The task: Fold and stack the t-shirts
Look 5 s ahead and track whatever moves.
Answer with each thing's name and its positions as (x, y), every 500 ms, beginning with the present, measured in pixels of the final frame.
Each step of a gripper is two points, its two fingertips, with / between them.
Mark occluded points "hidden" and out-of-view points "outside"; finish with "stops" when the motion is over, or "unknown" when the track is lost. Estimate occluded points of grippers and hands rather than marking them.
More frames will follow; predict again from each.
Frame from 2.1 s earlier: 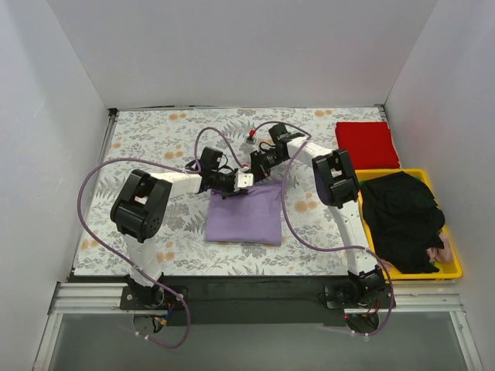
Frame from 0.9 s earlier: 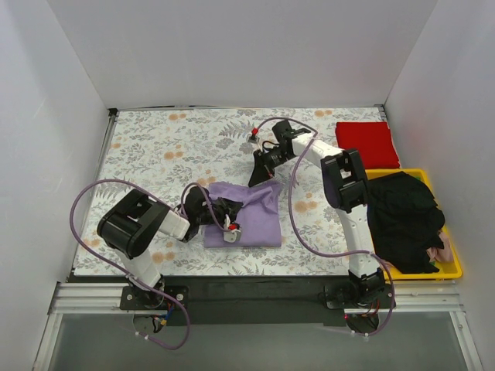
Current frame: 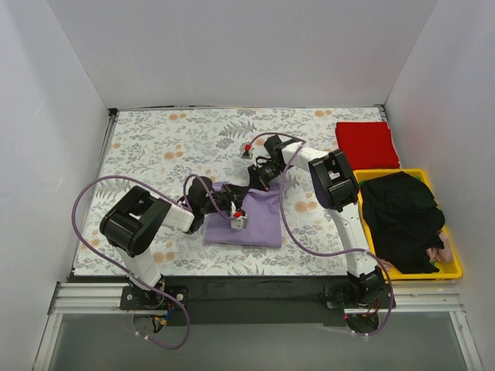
purple t-shirt: (244, 215) (244, 213) (244, 212) (244, 208) (245, 207) (247, 204) stops
robot's left gripper: (249, 188)/(249, 189) (249, 182)/(249, 183) (248, 182)/(248, 184) (250, 173)/(250, 175) (245, 170)/(245, 177) (221, 137)/(229, 156) (214, 153)/(222, 159) (218, 165)/(226, 168) (223, 168)/(229, 171) (224, 177)/(225, 177) (213, 168)/(214, 168)
robot's right gripper: (245, 201)/(245, 201) (246, 202)/(246, 202) (247, 192)/(247, 192) (246, 194)/(246, 194) (248, 193)/(248, 191) (256, 174)/(259, 163) (278, 167)/(283, 156) (279, 179)/(283, 173) (280, 186)/(282, 182) (280, 185)/(280, 185) (280, 177)/(280, 177)

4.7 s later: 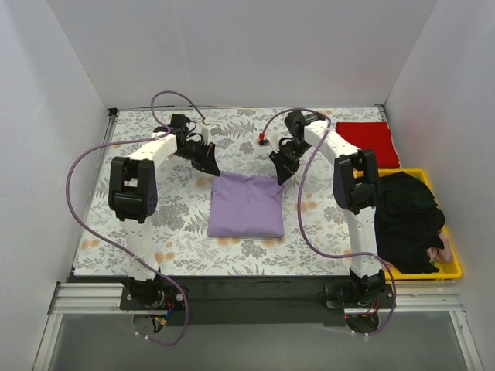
purple t-shirt: (247, 206) (245, 199) (244, 195) (244, 194) (244, 194) (244, 194) (244, 194) (244, 193) (246, 194) (249, 196) (255, 186)
robot's left gripper: (219, 174)/(220, 174) (211, 167)/(212, 167) (211, 169)/(213, 170) (213, 175)/(224, 173) (231, 218)/(241, 206) (216, 215)/(223, 201) (261, 202)/(267, 214) (276, 217)/(276, 224) (279, 216)/(279, 217) (284, 213)/(284, 214) (282, 210)/(283, 212)
robot's right gripper: (279, 183)/(279, 183) (279, 170)/(279, 170) (276, 170)/(279, 167) (265, 172)/(274, 163) (254, 221)/(264, 225) (261, 217)/(269, 220) (287, 191)/(302, 191) (294, 187)/(311, 191) (287, 196)/(301, 204) (268, 196)/(278, 207) (270, 189)/(271, 190)

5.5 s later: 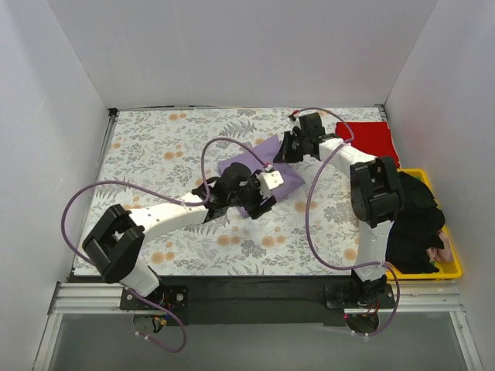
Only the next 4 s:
purple t-shirt: (261, 175) (296, 151) (331, 139) (340, 131) (351, 131) (360, 132) (369, 139) stops
robot's left gripper: (265, 193)/(272, 209) (245, 194)/(260, 214) (243, 197)/(258, 218) (243, 197)/(257, 218) (243, 197)/(256, 219) (242, 198)/(255, 220) (240, 197)/(255, 218) (195, 168)/(214, 166) (159, 174)/(177, 167)
robot's right gripper: (276, 160)/(276, 160) (313, 130)/(313, 130) (340, 116)/(340, 116) (347, 107)/(347, 107) (358, 107)/(358, 107) (375, 113)/(375, 113) (374, 125)/(397, 113) (352, 111)/(376, 97) (303, 183)/(320, 175)

